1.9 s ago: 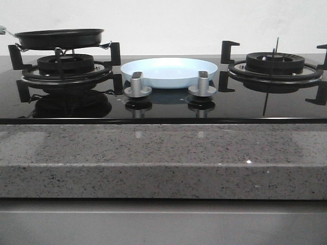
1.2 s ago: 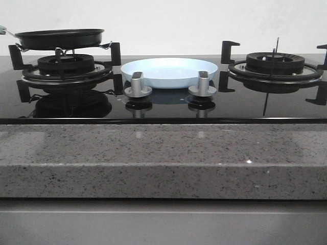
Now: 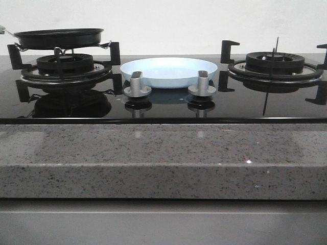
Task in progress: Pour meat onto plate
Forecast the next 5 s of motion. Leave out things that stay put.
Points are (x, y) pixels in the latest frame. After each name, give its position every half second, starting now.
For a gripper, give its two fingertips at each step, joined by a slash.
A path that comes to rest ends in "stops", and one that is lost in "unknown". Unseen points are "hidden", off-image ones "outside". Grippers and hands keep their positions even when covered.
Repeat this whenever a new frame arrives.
robot's right gripper: outside outside outside outside outside (246, 15)/(275, 23) (208, 40)/(231, 46) (203, 57)/(219, 61) (204, 65)/(216, 68) (210, 61)/(211, 61) outside

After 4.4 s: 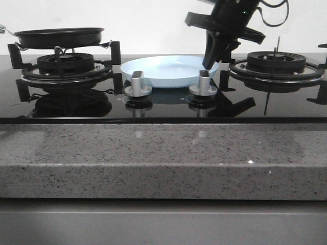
light blue plate: (169, 71) hidden hidden (258, 3) (221, 65) (202, 80) stops
robot's right gripper: (209, 64)/(210, 64) (220, 22)/(221, 22) outside outside (279, 46)/(280, 47) (258, 72)/(260, 72) stops

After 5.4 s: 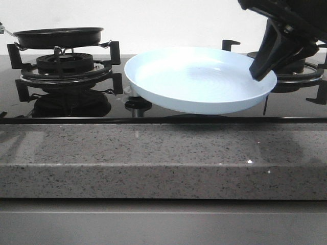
black frying pan: (59, 39) (57, 37) (76, 27) (100, 15) (124, 3) (164, 8) (170, 13) (182, 15) (185, 5) (180, 4) hidden
brown meat pieces: hidden (61, 35) hidden hidden hidden (170, 9) (171, 29) (180, 45) (194, 76) (200, 88) (200, 88)

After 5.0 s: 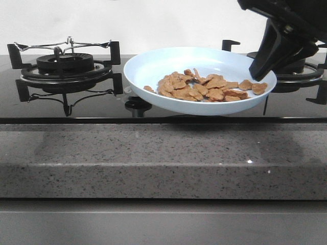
black frying pan: hidden hidden (58, 28) (57, 35) (57, 38) stops

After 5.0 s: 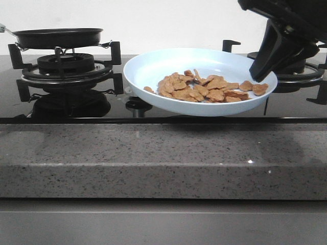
light blue plate: (201, 82) (183, 46) (163, 40) (165, 59) (176, 61) (180, 66) (179, 69) (178, 72) stops
brown meat pieces: (201, 89) (187, 49) (167, 43) (170, 62) (180, 64) (183, 69) (181, 72) (179, 74) stops
robot's right gripper: (257, 73)/(259, 74) (244, 43)/(246, 44) (207, 36)/(208, 37) (211, 52)/(212, 53) (220, 56)/(221, 56) (222, 60)/(223, 60) (220, 66)/(225, 68) (225, 41)/(229, 43) (238, 14)/(238, 14) outside outside

